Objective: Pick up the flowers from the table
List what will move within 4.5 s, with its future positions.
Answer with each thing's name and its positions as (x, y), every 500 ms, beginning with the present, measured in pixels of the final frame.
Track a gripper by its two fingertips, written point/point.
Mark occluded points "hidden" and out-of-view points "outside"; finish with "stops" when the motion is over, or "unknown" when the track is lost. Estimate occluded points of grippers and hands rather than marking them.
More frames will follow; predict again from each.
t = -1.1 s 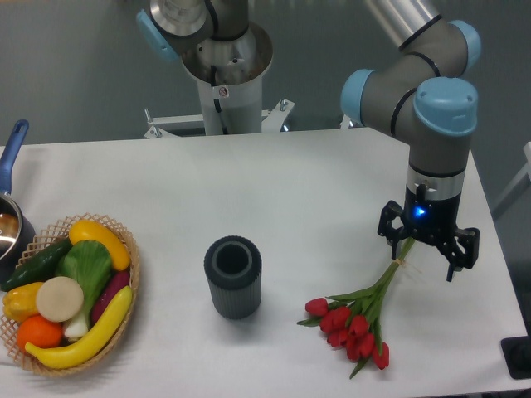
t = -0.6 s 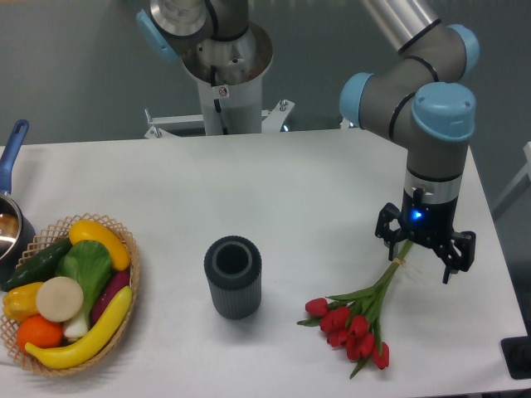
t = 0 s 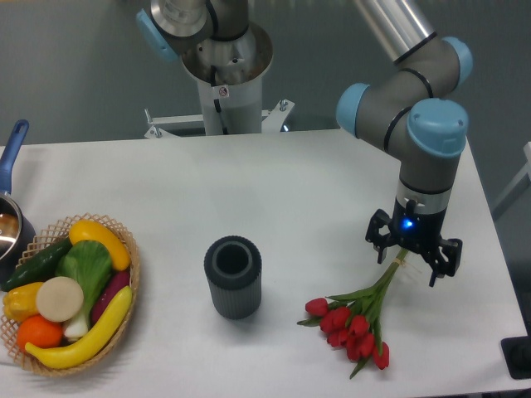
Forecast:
bouquet of red tulips: (358, 318) (358, 318) (358, 318) (358, 318) (358, 318) (353, 315) (351, 313) (353, 313) (360, 303) (371, 267)
gripper: (433, 280)/(385, 259) (419, 292)/(374, 271) (411, 293)/(369, 271) (396, 292)/(357, 269) (393, 293)/(355, 271) (385, 291)/(362, 277) (377, 287)/(368, 282) (379, 286)/(373, 283) (386, 285)/(379, 282) (384, 258)/(375, 254)

